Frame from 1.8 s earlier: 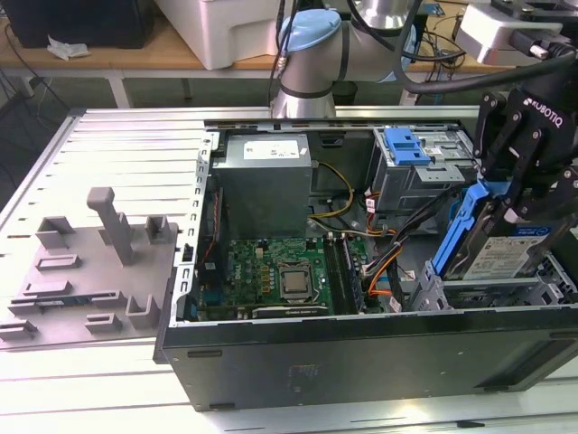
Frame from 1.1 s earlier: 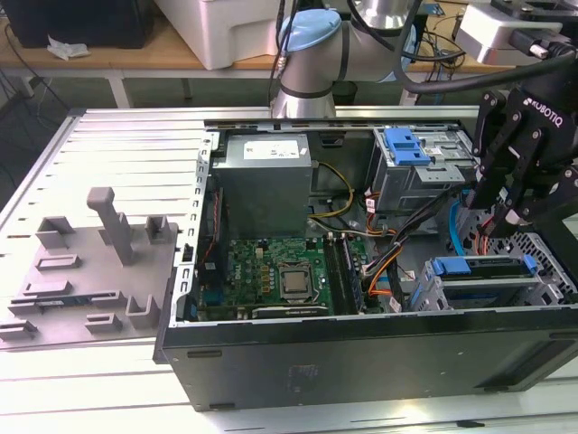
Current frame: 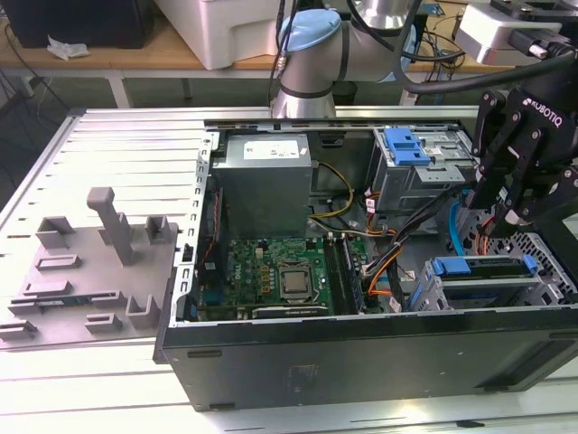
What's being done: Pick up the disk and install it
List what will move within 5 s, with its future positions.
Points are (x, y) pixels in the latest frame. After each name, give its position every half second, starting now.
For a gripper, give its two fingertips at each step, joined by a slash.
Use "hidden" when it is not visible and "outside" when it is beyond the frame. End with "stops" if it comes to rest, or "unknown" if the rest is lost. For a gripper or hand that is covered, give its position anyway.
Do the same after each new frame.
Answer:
gripper: (480, 207)/(498, 232) (480, 207)/(498, 232) (481, 202)/(499, 227) (489, 202)/(507, 225) (490, 197)/(508, 220) (494, 195)/(512, 216) (497, 194)/(515, 215) (502, 193)/(518, 214) (507, 193)/(522, 213) (512, 194)/(524, 214) (515, 195)/(525, 215)

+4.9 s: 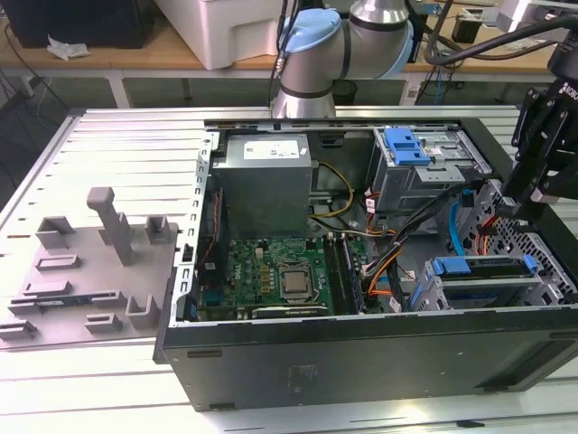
gripper: (514, 195)/(525, 215) (517, 197)/(527, 217) (515, 196)/(525, 214) (511, 192)/(522, 209) (511, 192)/(522, 206) (511, 190)/(523, 202) (511, 188)/(524, 198) (513, 186)/(520, 191) (512, 183)/(519, 187) (503, 182)/(510, 185) (505, 185)/(511, 189)

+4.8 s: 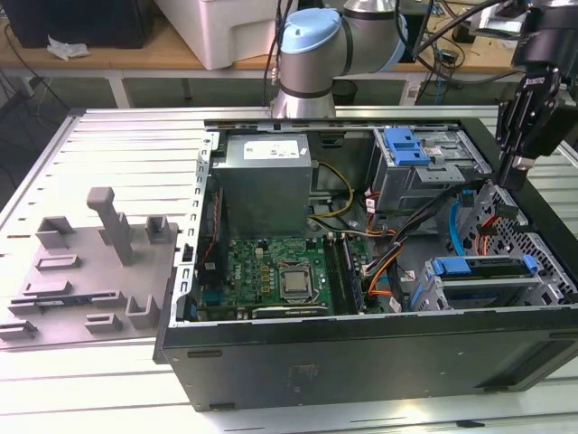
gripper: (504, 184)/(511, 187) (502, 187)/(509, 191) (501, 189)/(508, 192) (504, 190)/(512, 193) (502, 191)/(510, 194) (501, 191)/(508, 194) (501, 192)/(508, 195) (504, 193)/(511, 197) (508, 195)/(514, 198) (510, 197)/(517, 201) (506, 200)/(512, 203)

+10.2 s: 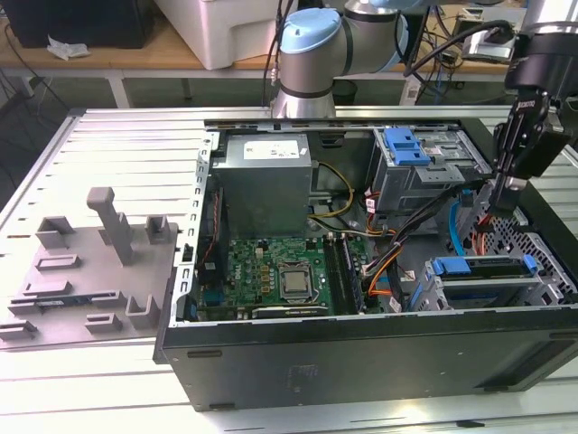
black power connector with red wires: (501, 210) (500, 209) (499, 210) (499, 212) (500, 215) (501, 218) (501, 221) (501, 223) (500, 226) stops
gripper: (502, 206)/(504, 207) (501, 204)/(504, 205) (501, 205)/(503, 206) (500, 208)/(502, 209) (500, 210)/(502, 212) (502, 213)/(504, 215) (503, 216)/(505, 218) (503, 219)/(505, 221) (502, 221)/(505, 224) stops

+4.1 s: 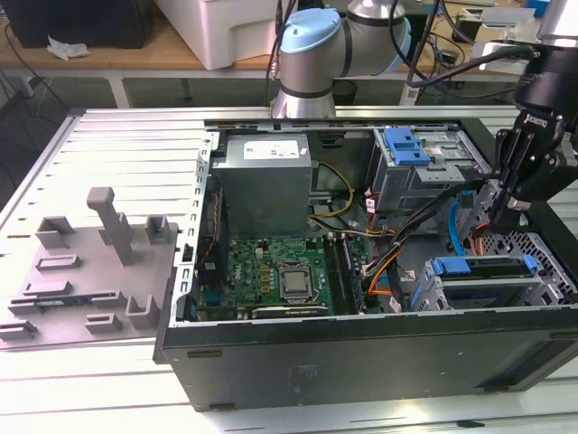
gripper: (502, 221)/(505, 224) (501, 222)/(504, 225) (500, 223)/(503, 226) (499, 224)/(502, 227) (498, 225)/(501, 228) (498, 225)/(500, 228) (496, 225)/(499, 229) (495, 225)/(498, 229) (494, 225)/(497, 229) (494, 225)/(497, 229) (503, 233)/(505, 237)

